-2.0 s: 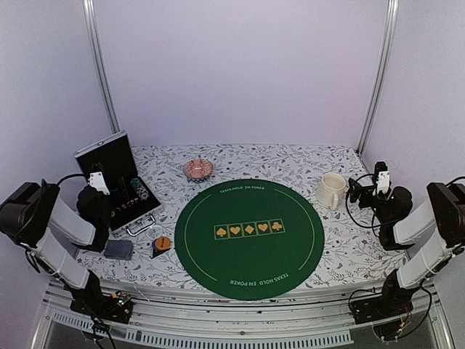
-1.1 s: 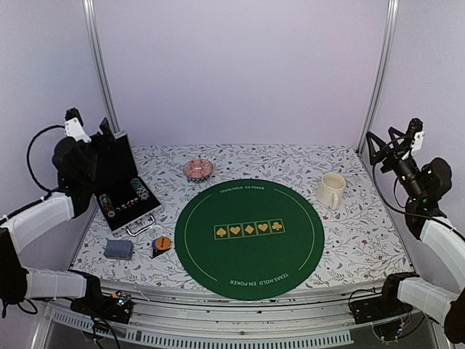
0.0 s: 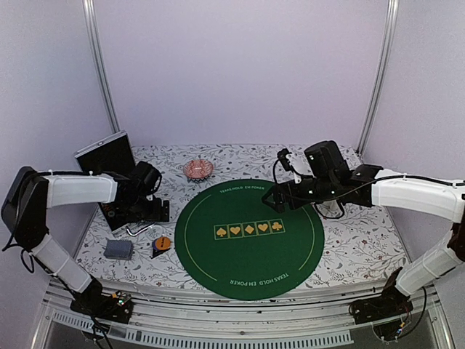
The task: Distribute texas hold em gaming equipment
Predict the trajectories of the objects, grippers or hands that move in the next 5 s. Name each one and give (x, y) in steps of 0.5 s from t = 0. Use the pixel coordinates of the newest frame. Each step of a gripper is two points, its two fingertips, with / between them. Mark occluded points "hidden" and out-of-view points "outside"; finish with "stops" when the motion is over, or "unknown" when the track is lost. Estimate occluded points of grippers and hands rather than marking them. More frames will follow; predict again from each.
clear dealer button: (155, 232) (155, 232) (155, 232) hidden hidden hidden hidden (179, 202) (212, 219) (234, 230) (236, 228)
robot's left gripper: (141, 219)/(168, 217) (142, 228)/(164, 226) (147, 227)/(169, 225) (146, 236)/(167, 233) (147, 233)/(167, 230) (147, 234)/(165, 232) (147, 234)/(164, 233) (158, 205)/(174, 206) (207, 205)/(222, 216) (225, 220)/(237, 235) (225, 215)/(237, 231)
robot's right gripper: (263, 199)/(287, 191) (263, 204)/(287, 195) (263, 208)/(287, 199) (263, 210)/(287, 201) (263, 211)/(287, 201) (261, 211)/(285, 202) (261, 212)/(285, 202) (260, 193)/(283, 186) (261, 194)/(281, 191) (238, 214)/(245, 216) (232, 223)/(235, 225)

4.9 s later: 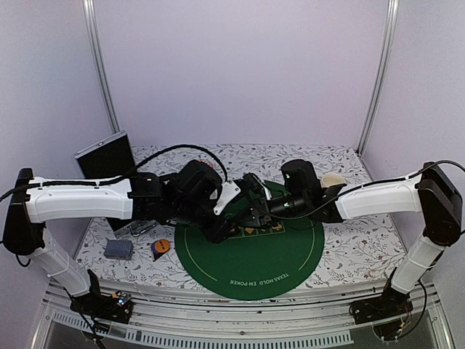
clear dealer button: (235, 228) (236, 228) (295, 228) (296, 246) (286, 262) stops
robot's left gripper: (225, 216)/(237, 231) (224, 213)/(237, 230) (205, 200)/(226, 217) (192, 203)/(214, 215) (190, 204)/(212, 216) (188, 206)/(210, 218) (186, 207)/(209, 219) (185, 208)/(207, 219) (165, 221)/(189, 229) (143, 244)/(167, 249) (151, 242)/(169, 245)
robot's right gripper: (232, 223)/(236, 224) (234, 220)/(235, 221) (299, 227)/(301, 228) (301, 242)/(303, 243) (289, 262)/(290, 262) (290, 254)/(300, 255) (262, 264)/(289, 254) (268, 270)/(294, 258) (267, 263)/(294, 251) (261, 257)/(287, 245) (261, 259)/(287, 246)

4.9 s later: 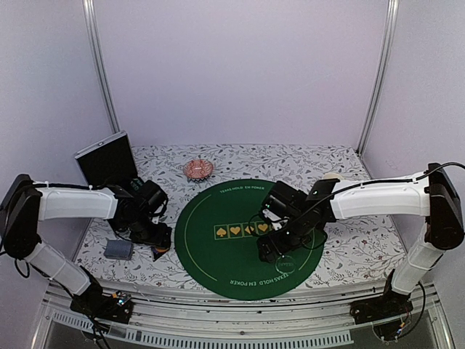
orange blind button: (162, 246) (160, 245) (159, 243) (182, 244) (206, 245) hidden hidden hidden hidden hidden hidden
robot's left gripper: (149, 242)/(169, 245) (153, 241)/(167, 244) (152, 240)/(165, 243) (155, 230)/(168, 233) (167, 218)/(180, 222) (195, 237)/(212, 253) (197, 240)/(208, 252) (184, 226)/(195, 233) (187, 223)/(197, 230) (205, 210)/(216, 216) (239, 196)/(249, 203)
robot's right gripper: (261, 259)/(287, 246) (261, 260)/(287, 247) (260, 261)/(286, 249) (258, 254)/(283, 244) (261, 235)/(286, 230) (265, 237)/(290, 232) (272, 237)/(296, 233) (269, 234)/(293, 231) (263, 227)/(288, 224) (262, 226)/(288, 222) (264, 222)/(290, 219)

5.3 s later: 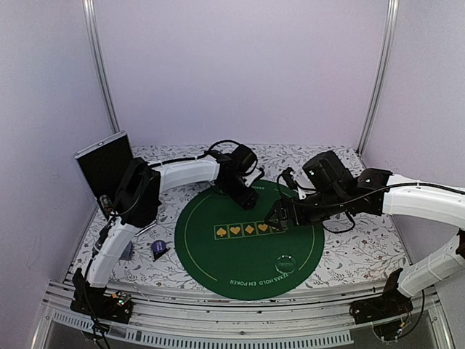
purple small blind button: (158, 246) (158, 246) (158, 246) (158, 246) hidden hidden hidden (192, 235) stops
robot's left gripper: (238, 195)/(252, 206) (197, 185)/(220, 197) (137, 240)/(161, 245) (145, 242)/(166, 246) (151, 244)/(165, 246) (151, 244)/(163, 246) (156, 233)/(168, 236) (185, 233)/(196, 238) (183, 211)/(205, 219) (123, 174)/(144, 170) (123, 176)/(138, 175)
robot's right gripper: (266, 221)/(291, 218) (267, 219)/(293, 216) (268, 223)/(293, 218) (270, 228)/(295, 223) (270, 228)/(295, 223) (270, 229)/(294, 224) (269, 229)/(294, 224) (268, 226)/(293, 221) (267, 215)/(292, 210) (271, 209)/(294, 201) (270, 211)/(292, 201)

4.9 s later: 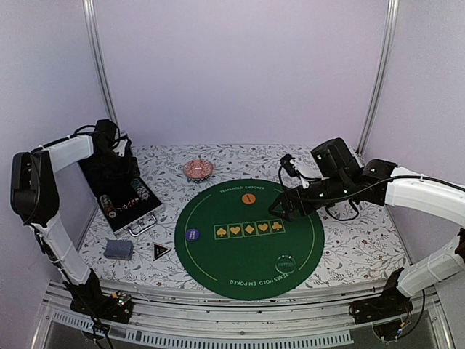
aluminium poker chip case: (118, 184) (118, 184) (118, 184) (118, 184) (117, 185) (117, 185) (117, 185) (124, 180) (132, 176) stops
red and black poker chip stack: (108, 209) (108, 209) (108, 209) (107, 208) (106, 208) hidden hidden hidden hidden (128, 203) (128, 203)
robot's left gripper: (124, 176)/(139, 175) (98, 198)/(116, 199) (105, 209)/(120, 212) (103, 209)/(119, 214) (103, 208)/(119, 212) (97, 210)/(115, 207) (99, 226)/(116, 216) (118, 224)/(132, 215) (130, 216)/(146, 210) (113, 180)/(131, 179) (115, 193)/(130, 195)
robot's right gripper: (270, 210)/(292, 201) (269, 213)/(290, 202) (269, 217)/(289, 204) (270, 218)/(290, 206) (270, 219)/(290, 206) (269, 220)/(289, 208) (268, 221)/(289, 209) stops

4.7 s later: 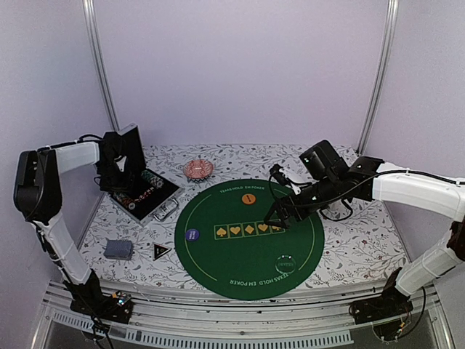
red and black poker chip stack: (128, 203) (128, 203) (128, 203) (128, 203) (128, 203) (128, 203) (128, 203) (127, 202) (126, 200) (142, 175) (188, 172)
robot's left gripper: (113, 191)/(131, 192) (118, 196)/(134, 198) (121, 199)/(137, 202) (122, 199)/(137, 204) (124, 200)/(139, 205) (122, 198)/(139, 204) (123, 200)/(138, 204) (123, 202)/(134, 204) (123, 199)/(131, 201) (132, 162)/(141, 162) (193, 174)/(199, 171)
robot's right gripper: (266, 221)/(286, 210) (266, 222)/(286, 211) (266, 222)/(286, 211) (267, 223)/(287, 212) (267, 223)/(287, 212) (267, 225)/(287, 214) (268, 226)/(287, 215) (268, 228)/(288, 217) (269, 228)/(289, 217) (257, 206)/(279, 197) (216, 194)/(239, 177)

